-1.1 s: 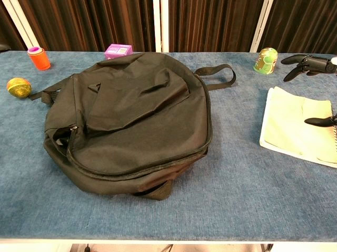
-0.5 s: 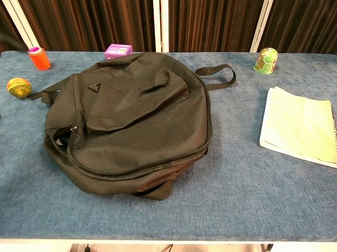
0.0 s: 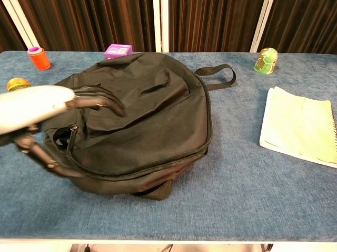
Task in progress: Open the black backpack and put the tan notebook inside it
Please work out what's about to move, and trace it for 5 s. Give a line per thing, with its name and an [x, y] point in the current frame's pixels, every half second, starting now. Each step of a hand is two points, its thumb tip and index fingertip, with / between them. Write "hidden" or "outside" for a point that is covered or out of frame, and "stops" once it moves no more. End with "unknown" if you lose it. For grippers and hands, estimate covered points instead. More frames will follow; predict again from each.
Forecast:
black backpack: [130, 123] [130, 123] [130, 123] [132, 120] [133, 111] [134, 112] [134, 114] stops
tan spiral notebook: [299, 127] [299, 127] [299, 127] [299, 127] [299, 127] [299, 127] [299, 127] [291, 123] [279, 116] [262, 101] [244, 89]
left robot hand: [84, 175]/[125, 114] [134, 176]/[166, 126] [149, 152]/[168, 121] [150, 106]/[155, 91] [143, 59]/[143, 39] [141, 50]/[137, 34] [141, 54]/[137, 40] [143, 58]/[138, 43] [145, 62]/[140, 47] [145, 60]/[140, 45] [144, 57]/[140, 42]
right robot hand: outside outside outside outside outside outside [336, 143]/[309, 102] [323, 139]/[292, 100] [309, 135]/[281, 97] [289, 115]/[265, 86] [263, 96]/[245, 76]

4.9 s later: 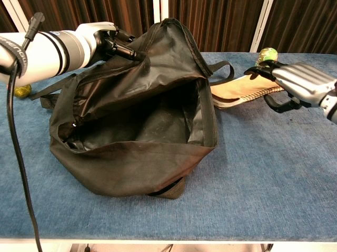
black backpack: [135, 114] [135, 113] [135, 112] [135, 109] [134, 104] [133, 102] [132, 100] [132, 100] [134, 102] [134, 111] [133, 122]
tan spiral notebook: [244, 89] [243, 87] [252, 82] [270, 65] [236, 51] [156, 95] [145, 110] [151, 116] [155, 112] [154, 112] hidden
left robot hand: [145, 57]/[141, 42] [142, 56]/[138, 41] [141, 53]/[137, 39] [143, 46]/[139, 31] [146, 33]/[140, 19] [142, 22]/[135, 7] [137, 14]/[130, 1] [136, 12]/[129, 1] [131, 26]/[126, 12] [117, 56]/[117, 33] [71, 72]/[92, 35]
right robot hand: [265, 96]/[244, 74] [254, 97]/[252, 90] [270, 83]/[268, 74] [309, 51]/[307, 29] [285, 34]/[284, 12] [196, 76]/[188, 60] [179, 101]/[171, 92] [182, 109]/[174, 99] [197, 107]/[174, 71] [243, 100]/[215, 19] outside

